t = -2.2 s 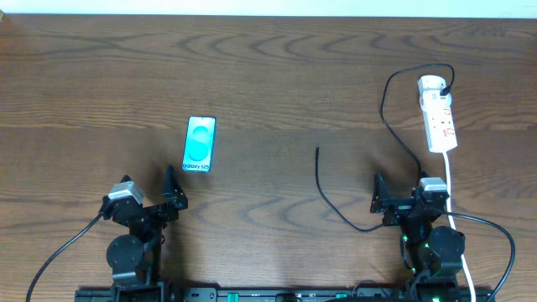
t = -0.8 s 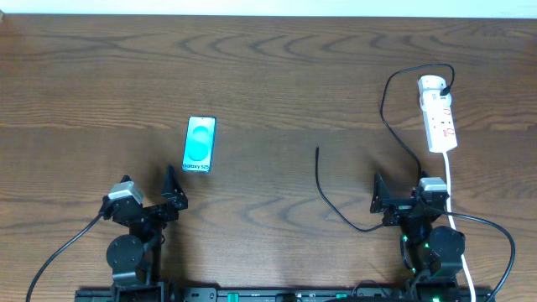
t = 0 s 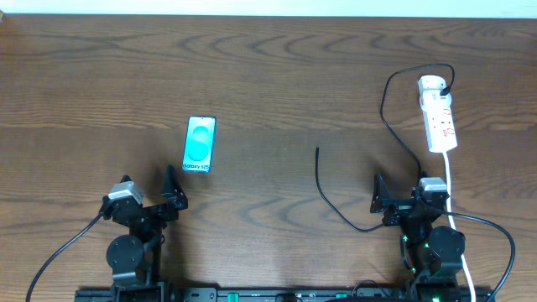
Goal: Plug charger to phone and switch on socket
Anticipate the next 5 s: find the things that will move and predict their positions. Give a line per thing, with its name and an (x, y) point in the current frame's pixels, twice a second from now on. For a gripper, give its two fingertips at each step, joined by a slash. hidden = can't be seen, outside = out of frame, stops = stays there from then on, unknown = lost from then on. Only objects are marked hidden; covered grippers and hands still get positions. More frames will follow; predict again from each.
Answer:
robot's left gripper: (129, 176)/(171, 169) (137, 168)/(180, 167) (124, 96)/(172, 90) (147, 115)/(188, 103) (159, 123)/(187, 115) (156, 121)/(197, 113) (169, 122)/(210, 121) (174, 133)/(212, 132) (175, 135)/(213, 134) (178, 137)/(216, 135) (179, 138)/(217, 137)

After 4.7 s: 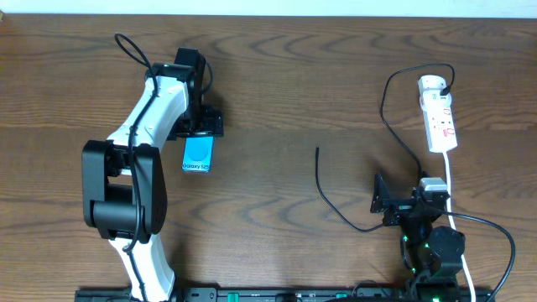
robot's left gripper: (178, 137)/(216, 136) (179, 137)/(217, 136) (181, 142)/(218, 141) (182, 145)/(218, 144) (183, 142)/(219, 141) (183, 140)/(219, 140) (183, 141)/(219, 142) (185, 141)/(221, 143) stops

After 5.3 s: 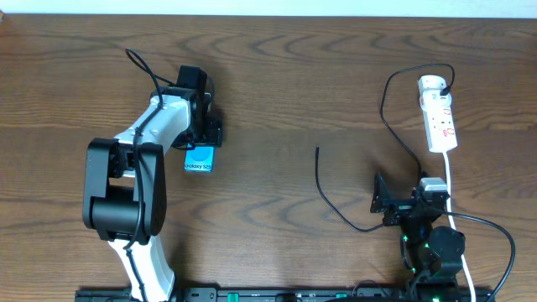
blue-screen Galaxy phone: (201, 144) (201, 144) (201, 144) (201, 145) (201, 147) (205, 139) (215, 119) (218, 105) (213, 97) (211, 92) (208, 94)
robot's left gripper: (190, 141)/(217, 143) (191, 142)/(216, 143) (191, 142)/(216, 143) (191, 142)/(216, 143) (190, 145)/(215, 146) (193, 133)/(219, 133) (203, 108)/(226, 93) (217, 114)/(224, 84) (213, 108)/(209, 75) (214, 107)/(209, 73) (213, 104)/(208, 71)

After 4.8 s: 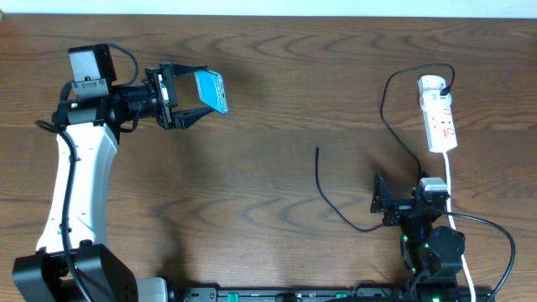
blue-screen Galaxy phone: (211, 91) (204, 98) (203, 128) (198, 142) (196, 148) (196, 149) (196, 150) (196, 150) (196, 150) (203, 146) (210, 142)
robot's left gripper: (214, 105)/(209, 71) (204, 112)/(202, 80) (194, 140)/(202, 111) (181, 155)/(196, 128) (178, 156)/(194, 130) (178, 156)/(194, 130) (179, 157)/(195, 131) (180, 156)/(196, 131) (180, 156)/(196, 130) (180, 155)/(196, 129) (192, 148)/(207, 123)
robot's right gripper: (378, 175)/(420, 174) (378, 175)/(420, 174) (378, 175)/(420, 174) (378, 175)/(420, 174) (378, 175)/(420, 174) (369, 174)/(411, 166) (370, 133)/(413, 127) (334, 94)/(361, 104) (288, 117)/(313, 124) (288, 117)/(314, 125) (278, 108)/(301, 118)

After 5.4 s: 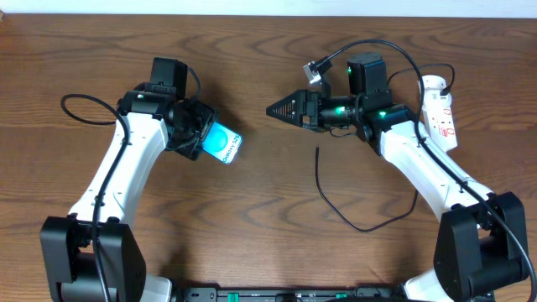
blue-screen Galaxy phone: (215, 138) (219, 136) (223, 134) (225, 135) (228, 136) (230, 137) (230, 139) stops
robot's left gripper: (203, 146)/(217, 121) (215, 147)/(223, 119) (219, 148)/(223, 119) (220, 148)/(224, 119) (223, 151)/(225, 122) (229, 152)/(230, 123) (229, 153)/(230, 124) stops
robot's right gripper: (268, 111)/(283, 117) (269, 110)/(283, 116) (249, 120)/(264, 125) (238, 125)/(252, 128) (237, 127)/(249, 129) (238, 126)/(248, 128) (236, 130)/(247, 132) (237, 131)/(248, 133) (237, 131)/(244, 132) (237, 132)/(241, 133) (237, 133)/(240, 133)

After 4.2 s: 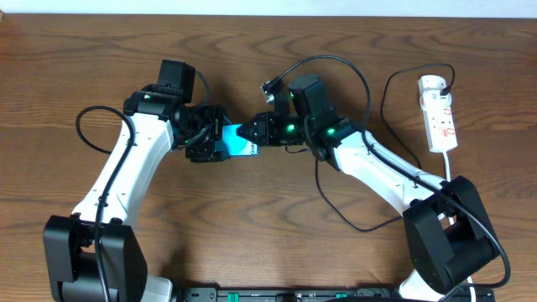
blue-screen Galaxy phone: (232, 140) (232, 141) (233, 142) (231, 150) (234, 147) (253, 134) (260, 108) (255, 87) (252, 66) (245, 62) (241, 62)
robot's left gripper: (230, 155)/(232, 126) (230, 155)/(231, 127) (230, 156)/(232, 127) (230, 138)/(230, 137) (230, 141)/(232, 127) (212, 137)/(217, 109) (204, 127)/(214, 94) (214, 102)/(219, 71) (213, 85)/(218, 55) (228, 79)/(235, 54) (224, 68)/(230, 46)
robot's right gripper: (237, 132)/(242, 132) (237, 133)/(240, 133) (238, 133)/(239, 133) (236, 141)/(236, 141) (243, 137)/(243, 137) (261, 125)/(261, 125) (271, 100)/(271, 100) (268, 78)/(268, 78) (271, 62)/(271, 62) (257, 62)/(257, 62) (256, 62)/(256, 62)

